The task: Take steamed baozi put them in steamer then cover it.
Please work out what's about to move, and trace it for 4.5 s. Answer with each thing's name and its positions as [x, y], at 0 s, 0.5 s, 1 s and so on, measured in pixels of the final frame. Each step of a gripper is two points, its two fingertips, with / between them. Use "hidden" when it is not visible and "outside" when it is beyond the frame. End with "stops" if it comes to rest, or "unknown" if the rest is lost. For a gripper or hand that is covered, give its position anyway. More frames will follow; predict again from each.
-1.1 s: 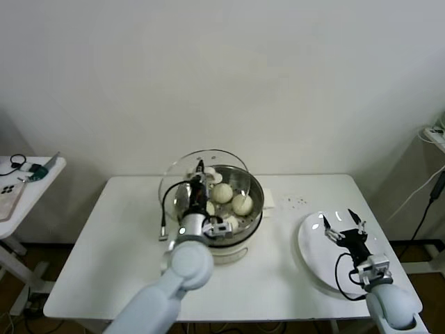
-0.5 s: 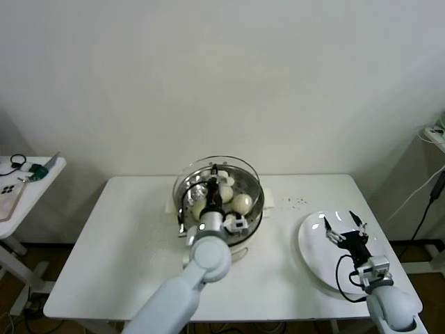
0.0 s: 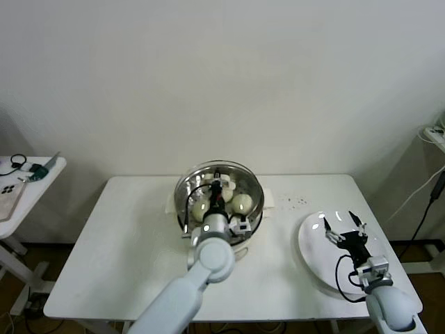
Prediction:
robot's left gripper: [215, 170]/[215, 172] [218, 173]/[218, 175] [216, 174]/[217, 176] [219, 176]/[219, 178] [218, 176]/[218, 179] [218, 169]/[220, 184] [212, 170]/[217, 191] [184, 178]/[197, 198] [121, 205]/[149, 216] [102, 226]/[134, 229]

